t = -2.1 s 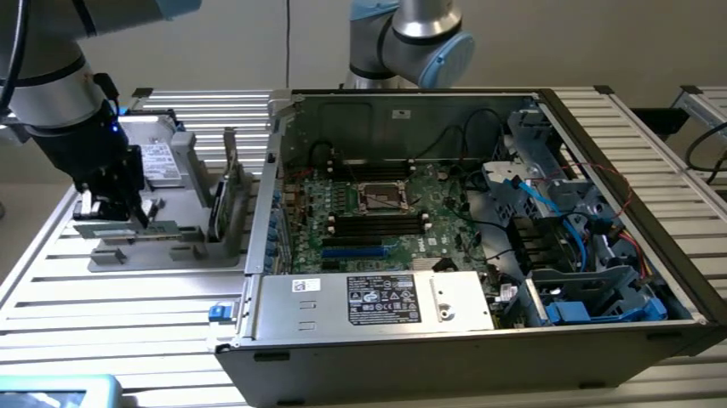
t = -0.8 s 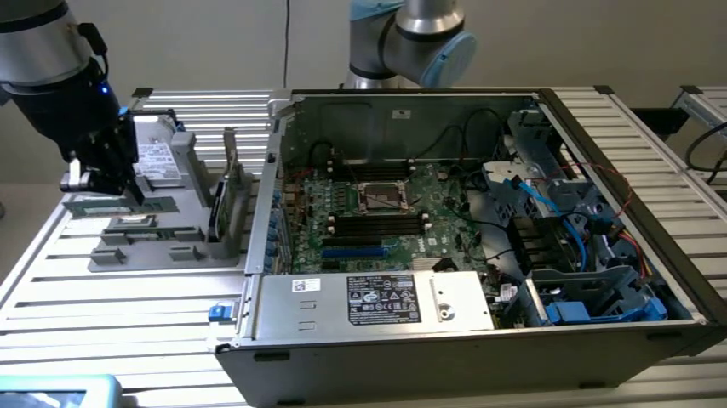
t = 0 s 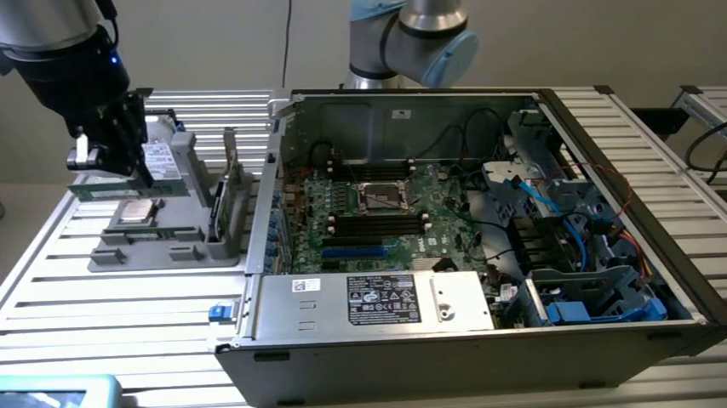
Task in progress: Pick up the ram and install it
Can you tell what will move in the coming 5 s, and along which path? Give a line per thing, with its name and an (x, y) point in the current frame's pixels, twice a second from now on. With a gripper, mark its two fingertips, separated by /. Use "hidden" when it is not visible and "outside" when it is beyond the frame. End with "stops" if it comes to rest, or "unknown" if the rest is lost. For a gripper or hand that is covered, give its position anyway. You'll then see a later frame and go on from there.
green RAM stick: (128, 190) (136, 178) (146, 167) (158, 155) (178, 152) (198, 148) (218, 145) (238, 143) (260, 143) (282, 146) (303, 148)
gripper: (144, 185)/(144, 186) (152, 173)/(151, 174) (162, 161)/(162, 162) (178, 150)/(177, 151) (196, 140)/(195, 142) (217, 139)/(217, 140) (238, 138)/(238, 140) (259, 138)/(259, 139) (281, 138)/(280, 139) (302, 140)/(302, 142) (323, 144)/(323, 145)

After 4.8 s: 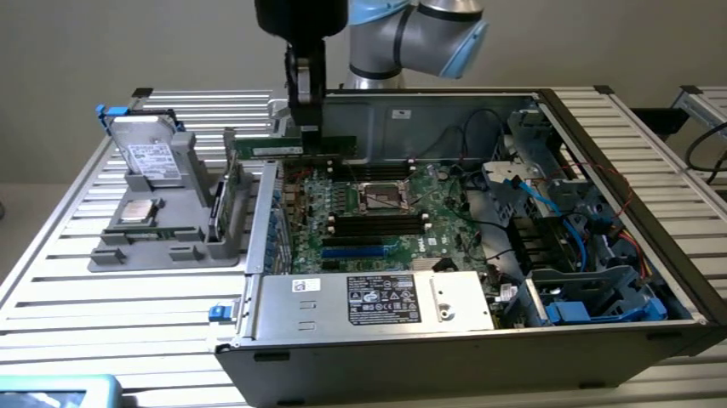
green RAM stick: (295, 147) (316, 150) (336, 152) (356, 154) (370, 153) (373, 148) (375, 145) (375, 144) (376, 146) (377, 149) (377, 153)
gripper: (315, 143)/(315, 144) (335, 146)/(336, 147) (356, 148)/(356, 150) (376, 150)/(376, 152) (392, 150)/(392, 151) (392, 143)/(393, 144) (390, 140)/(391, 141) (389, 138)/(389, 139) (391, 141)/(391, 142) (391, 144)/(391, 145) (391, 148)/(391, 149)

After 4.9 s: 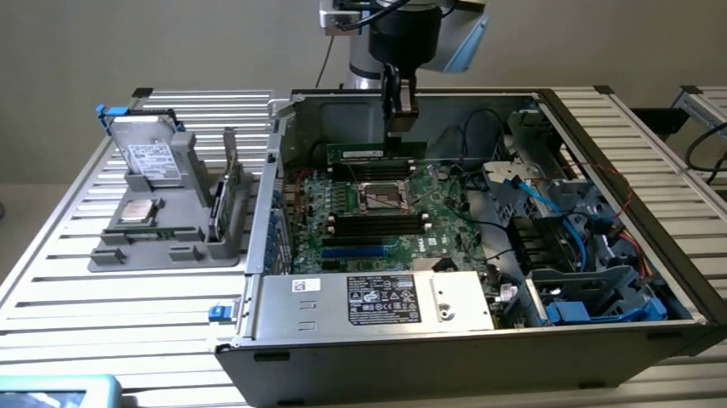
green RAM stick: (377, 152) (376, 158) (376, 163) (377, 167) (378, 171) (379, 175) (381, 179) (381, 185) (381, 190) (382, 195) (382, 200)
gripper: (391, 147)/(391, 148) (391, 153)/(391, 154) (391, 159)/(391, 160) (391, 164)/(391, 165) (393, 168)/(394, 169) (395, 172)/(395, 173) (395, 176)/(396, 177) (395, 181)/(395, 182) (395, 187)/(395, 188) (394, 192)/(395, 193) (394, 197)/(394, 197)

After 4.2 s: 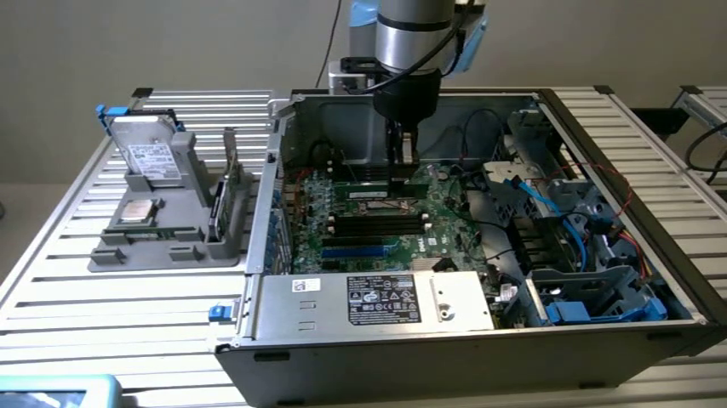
green RAM stick: (382, 193) (382, 197) (382, 201) (382, 206) (382, 210) stops
gripper: (395, 189)/(395, 190) (394, 194)/(394, 195) (395, 198)/(395, 199) (395, 201)/(396, 202) (395, 207)/(395, 208) (395, 209)/(396, 210) stops

